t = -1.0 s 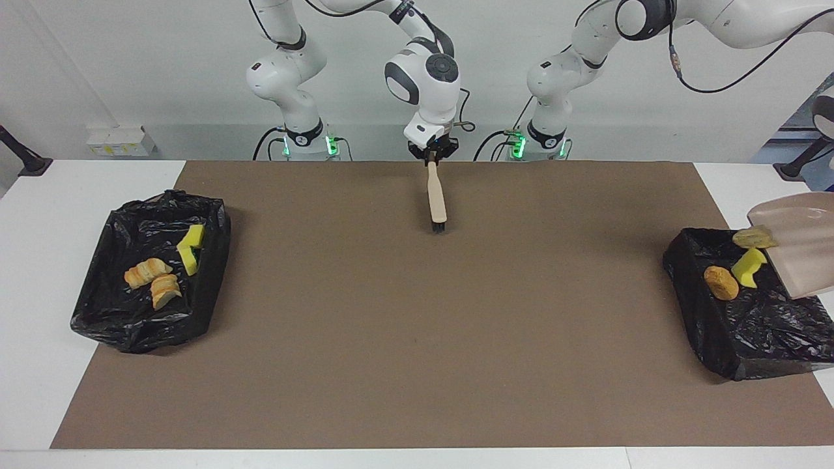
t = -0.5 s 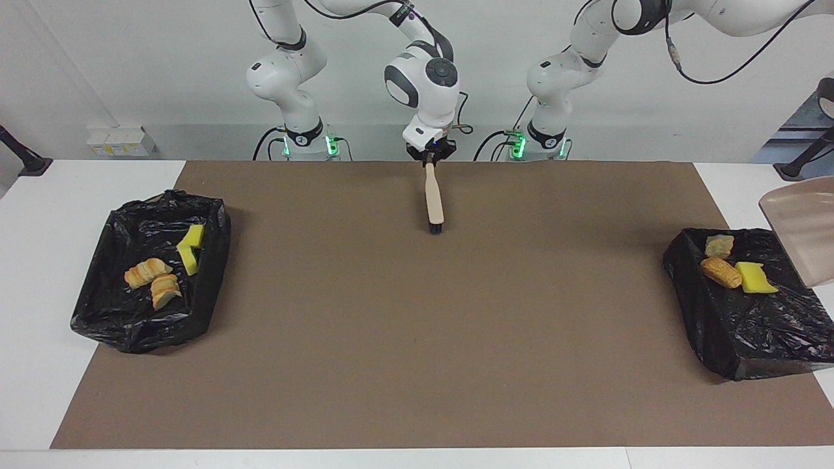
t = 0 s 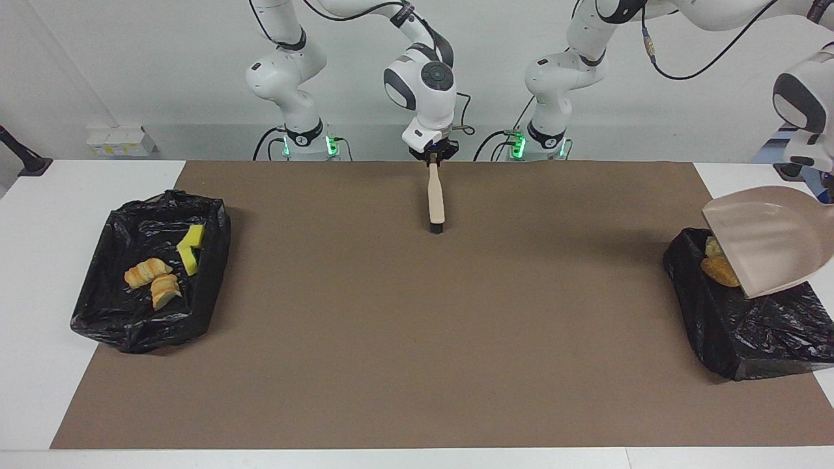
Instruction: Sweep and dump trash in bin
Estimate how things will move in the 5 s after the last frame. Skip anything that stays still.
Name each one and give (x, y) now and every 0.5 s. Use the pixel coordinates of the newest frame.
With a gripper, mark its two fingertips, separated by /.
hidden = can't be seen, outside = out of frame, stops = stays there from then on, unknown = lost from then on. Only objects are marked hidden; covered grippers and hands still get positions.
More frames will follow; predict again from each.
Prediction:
beige dustpan: (774, 236) (708, 260) (606, 293) (546, 313) (493, 313) (463, 307) (447, 304) stops
robot's left gripper: outside (751, 231)/(762, 242) (644, 264)/(653, 274) (573, 274)/(585, 281) (496, 270)/(509, 274) (458, 269)/(470, 270) (441, 273)/(454, 274) (447, 266)/(484, 267) (544, 257)/(579, 253) (594, 231)/(632, 231) (646, 172)/(692, 175)
robot's right gripper: (429, 166)/(437, 165) (428, 166)/(436, 166) (421, 167)/(442, 166) (391, 182)/(426, 179) (326, 205)/(364, 200) (227, 210)/(270, 207) (184, 188)/(228, 190) (179, 165)/(223, 171) (179, 162)/(222, 168) (174, 157)/(219, 163) (180, 159)/(225, 165)

